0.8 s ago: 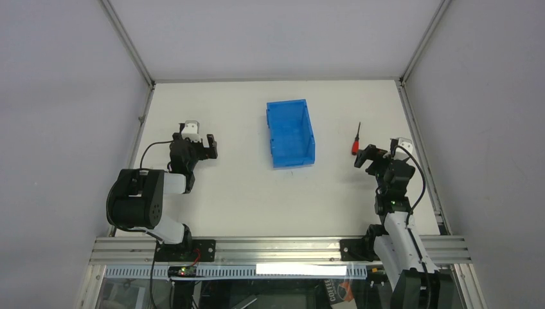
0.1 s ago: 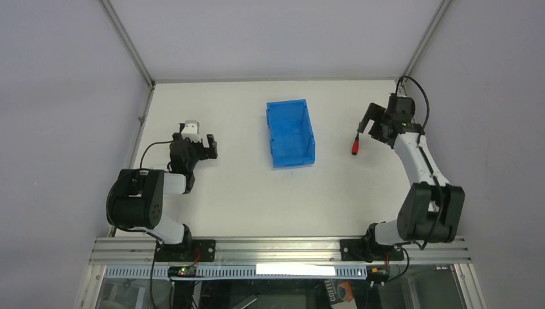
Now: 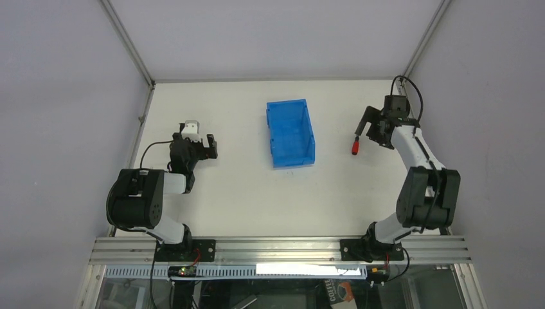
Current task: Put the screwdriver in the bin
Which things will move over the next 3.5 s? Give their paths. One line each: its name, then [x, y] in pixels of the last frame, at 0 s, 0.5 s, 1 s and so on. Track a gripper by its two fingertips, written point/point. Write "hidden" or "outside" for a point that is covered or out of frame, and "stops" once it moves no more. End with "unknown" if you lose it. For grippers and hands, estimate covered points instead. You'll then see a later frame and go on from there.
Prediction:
red-handled screwdriver: [356, 141] [359, 132] [361, 123] [337, 114] [301, 120] [289, 135] [289, 138] [289, 140]
right gripper: [358, 134]/[376, 142] [359, 130]/[372, 135] [360, 126]/[368, 128] [335, 121]/[341, 122] [299, 128]/[305, 127] [286, 138]/[295, 137] [284, 133]/[301, 132] [282, 128]/[307, 127]

